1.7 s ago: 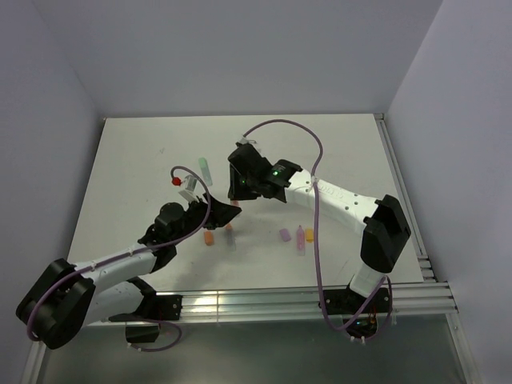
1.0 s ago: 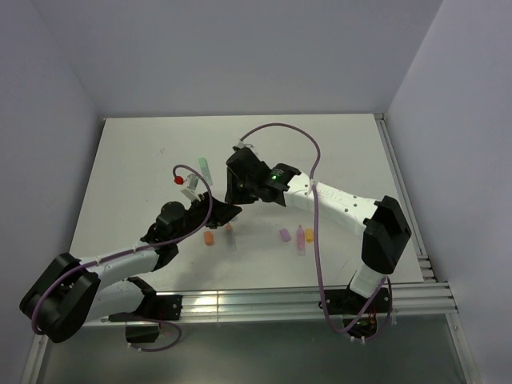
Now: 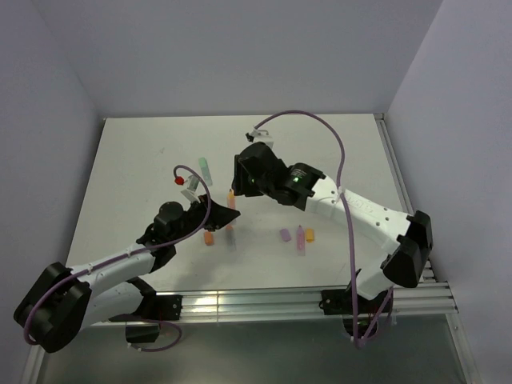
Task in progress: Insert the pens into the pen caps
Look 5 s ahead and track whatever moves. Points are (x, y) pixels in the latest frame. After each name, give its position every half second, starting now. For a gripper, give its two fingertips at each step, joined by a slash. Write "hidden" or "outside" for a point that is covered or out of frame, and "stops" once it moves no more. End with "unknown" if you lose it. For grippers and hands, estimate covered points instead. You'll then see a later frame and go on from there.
peach-orange highlighter pen: (232, 207) (232, 199) (230, 202) (230, 203) (231, 204) (233, 204) (238, 205) (254, 189) (267, 178) (268, 176) (270, 174)
yellow-orange pen cap: (310, 235) (310, 235) (310, 235) (310, 235) (310, 235) (310, 235) (308, 218) (294, 158) (283, 146) (277, 151) (272, 155)
robot's left gripper: (237, 212)/(239, 212) (237, 207)/(239, 207) (235, 208)/(237, 209) (235, 210)/(237, 211) (236, 210)/(238, 211) (237, 210)/(239, 211) (242, 212)/(244, 213) (258, 193)/(260, 193) (274, 186)/(276, 187) (275, 183)/(277, 184) (275, 181)/(277, 182)
robot's right gripper: (234, 184)/(247, 184) (293, 195)/(306, 197) (308, 231)/(319, 234) (306, 231)/(316, 233) (307, 233)/(316, 235) (306, 232)/(313, 234) (308, 223)/(314, 225) (290, 135)/(296, 137) (279, 140)/(285, 142) (270, 147)/(276, 148) (267, 148)/(274, 149)

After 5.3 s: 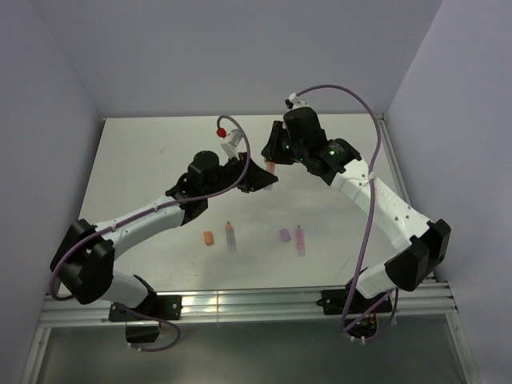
peach-orange highlighter pen: (270, 172) (273, 181) (272, 182) (271, 182) (271, 182) (270, 178) (269, 175) (263, 179) (257, 183) (257, 182) (261, 178)
yellow-orange pen cap: (270, 157) (272, 154) (274, 152) (274, 155) (274, 156) (272, 158) (271, 159) hidden (258, 163) (260, 161) (263, 157)
robot's left gripper: (275, 178)/(277, 178) (277, 188)/(279, 188) (276, 189)/(278, 190) (275, 189)/(277, 189) (274, 188)/(277, 189) (273, 186)/(275, 187) (273, 181)/(276, 181) (269, 184)/(271, 184) (261, 186)/(263, 188) (259, 189)/(260, 191) (258, 192)/(260, 194)
robot's right gripper: (264, 152)/(271, 153) (269, 148)/(275, 149) (271, 146)/(277, 147) (271, 150)/(278, 151) (271, 150)/(277, 151) (271, 152)/(277, 153) (265, 154)/(271, 154) (260, 158)/(267, 158) (255, 163)/(261, 162) (250, 168)/(258, 167) (250, 172)/(257, 171)

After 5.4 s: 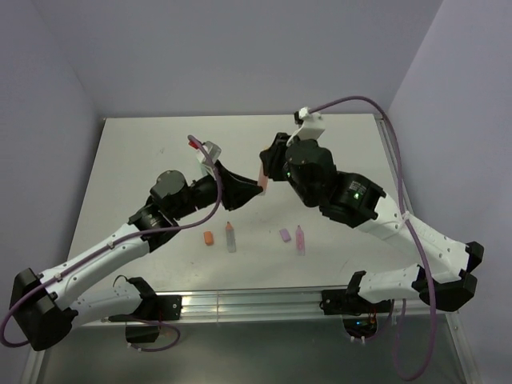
peach-orange highlighter pen: (263, 175) (247, 168) (232, 160) (229, 167) (220, 171) (216, 173) stops
yellow-orange pen cap: (266, 154) hidden hidden hidden (214, 162) stops
grey highlighter pen with orange tip: (230, 237) (230, 237) (230, 237) (230, 237) (230, 237) (230, 237) (230, 237) (230, 237) (230, 237) (238, 228) (244, 204)
robot's left gripper: (258, 183)/(262, 187) (217, 176)/(227, 180) (205, 178)/(219, 180) (208, 179)/(221, 181) (209, 179)/(222, 181) (203, 177)/(217, 177) (177, 179)/(192, 174) (178, 181)/(192, 177) (179, 182)/(193, 177) (187, 189)/(200, 184) (198, 188)/(210, 185)
robot's right gripper: (264, 152)/(271, 152) (254, 138)/(261, 137) (226, 147)/(231, 146) (222, 153)/(227, 152) (222, 154)/(231, 153) (235, 148)/(244, 147) (225, 220)/(235, 218) (227, 233)/(236, 231) (225, 233)/(234, 231) (228, 232)/(234, 231) (245, 196)/(251, 196)

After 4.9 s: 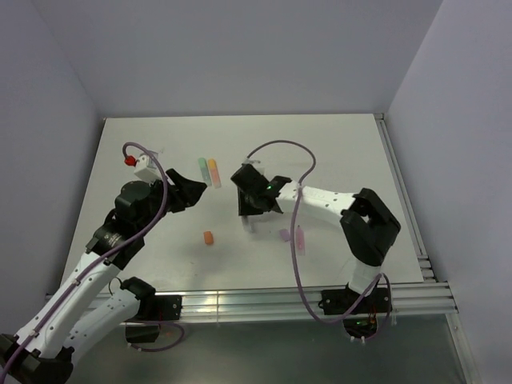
grey highlighter pen with orange tip: (246, 218) (238, 183) (228, 175) (221, 180) hidden (212, 186) (203, 183) (172, 166) (164, 171) stops
robot's left gripper: (193, 188)/(205, 184) (211, 190)/(222, 187) (216, 191)/(226, 189) (218, 190)/(227, 188) (220, 191)/(226, 190) (221, 192)/(223, 191) (215, 195)/(217, 195) (180, 175)/(183, 173) (173, 181)/(176, 179) stops
robot's right gripper: (241, 212)/(247, 211) (235, 175)/(241, 176) (224, 169)/(230, 169) (215, 176)/(221, 176) (208, 177)/(215, 178) (208, 177)/(215, 178) (218, 159)/(230, 160) (224, 188)/(234, 188) (205, 229)/(213, 227) (194, 240)/(194, 240) (197, 240)/(197, 240)

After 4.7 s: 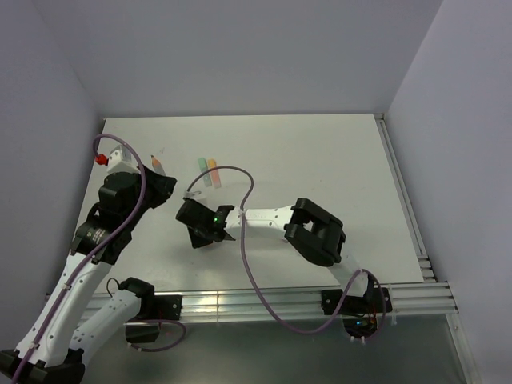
robot's right gripper: (195, 242)/(195, 242) (203, 238)/(203, 238) (219, 235)/(219, 235) (229, 235)/(229, 235) (232, 232)/(232, 232) (234, 230)/(234, 230) (233, 226)/(233, 226) (236, 212)/(240, 211) (224, 212)/(233, 210) (222, 220)/(232, 218) (221, 225)/(231, 223)

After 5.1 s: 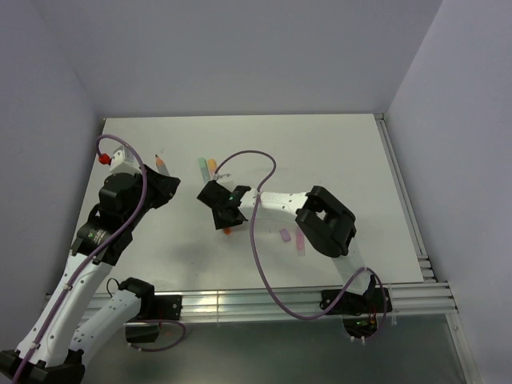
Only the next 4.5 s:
grey highlighter pen with orange tip: (164, 170) (166, 172) (184, 163) (239, 162) (259, 172) (264, 171) (264, 171) (264, 170) (261, 167) (255, 165)
dark orange pen cap: (226, 228) (228, 228) (246, 200) (273, 148) (274, 146) (272, 147) (269, 149) (265, 151) (263, 152) hidden
robot's left gripper: (174, 181)/(177, 179) (177, 182)/(179, 181) (194, 175)/(197, 174) (246, 174)/(248, 175) (266, 182)/(268, 183) (270, 184)/(272, 184) (270, 184)/(272, 184) (269, 183)/(271, 183) (266, 178)/(269, 179) (260, 179)/(262, 179)
robot's right gripper: (222, 225)/(231, 223) (225, 225)/(230, 224) (243, 195)/(249, 195) (270, 139)/(277, 140) (272, 138)/(279, 139) (269, 140)/(275, 140) (264, 143)/(270, 144) (261, 144)/(268, 145) (259, 146)/(265, 146) (251, 147)/(258, 147)

